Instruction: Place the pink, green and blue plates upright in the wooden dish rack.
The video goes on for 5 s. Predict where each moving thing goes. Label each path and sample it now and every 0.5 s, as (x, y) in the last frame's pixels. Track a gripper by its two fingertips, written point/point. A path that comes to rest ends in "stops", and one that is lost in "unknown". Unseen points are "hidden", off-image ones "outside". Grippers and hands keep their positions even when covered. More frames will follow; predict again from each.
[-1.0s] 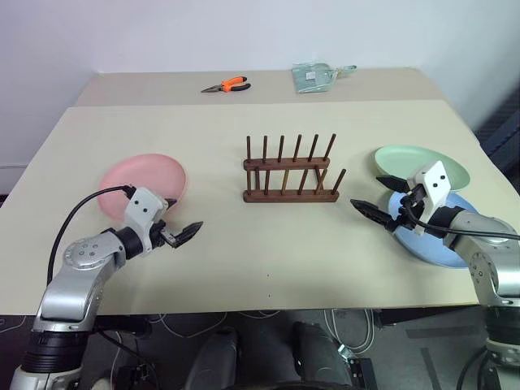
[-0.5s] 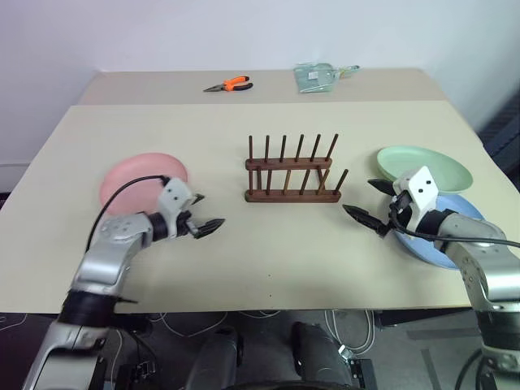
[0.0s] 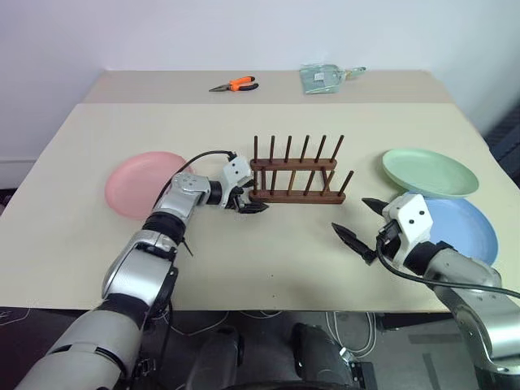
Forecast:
wooden dish rack: (298, 175) (301, 187) (303, 203) (306, 195) (302, 175) stops
pink plate: (149, 184) (148, 186) (147, 187) (150, 185) (145, 187) (143, 187) (159, 177) (243, 94) (269, 104) (331, 80) (351, 106)
left gripper: (269, 206)/(259, 182) (263, 222)/(256, 207) (253, 246)/(250, 235) (267, 237)/(264, 228) (225, 200)/(215, 198) (110, 173)/(88, 180) (135, 199)/(127, 195) (199, 99)/(197, 92) (227, 104)/(224, 98) (245, 142)/(225, 132) (278, 192)/(259, 171)
right gripper: (331, 223)/(362, 199) (337, 234)/(359, 218) (342, 246)/(352, 238) (338, 227)/(344, 224) (325, 209)/(334, 198) (297, 217)/(317, 187) (300, 206)/(321, 174) (260, 184)/(271, 135) (272, 155)/(271, 150) (326, 115)/(342, 107) (348, 118)/(366, 113)

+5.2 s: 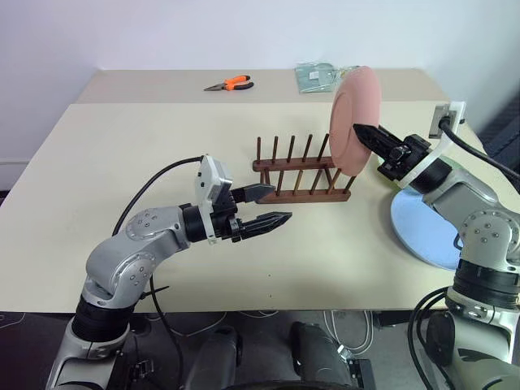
pink plate: (354, 121) (357, 145) (350, 144) stops
green plate: (426, 171) (430, 172) (423, 169) (413, 99) (402, 12) (334, 86) (319, 131) (311, 146) stops
blue plate: (442, 228) (446, 231) (440, 227) (439, 226) (440, 226) (442, 227) (442, 227) (441, 226) (444, 218) (416, 88) (328, 54)
left gripper: (292, 214)/(276, 188) (294, 219)/(277, 192) (293, 227)/(278, 199) (270, 215)/(254, 189) (241, 197)/(224, 175) (245, 196)/(227, 174) (250, 198)/(232, 176) (265, 212)/(249, 188) (281, 227)/(269, 201) (264, 213)/(250, 189) (236, 201)/(219, 180)
right gripper: (353, 124)/(370, 121) (408, 105)/(447, 99) (415, 184)/(445, 161) (412, 120)/(434, 104) (410, 13)/(427, 11) (328, 95)/(345, 94) (348, 91)/(381, 76) (367, 175)/(404, 154) (395, 224)/(412, 212) (401, 86)/(414, 84) (326, 35)/(341, 35)

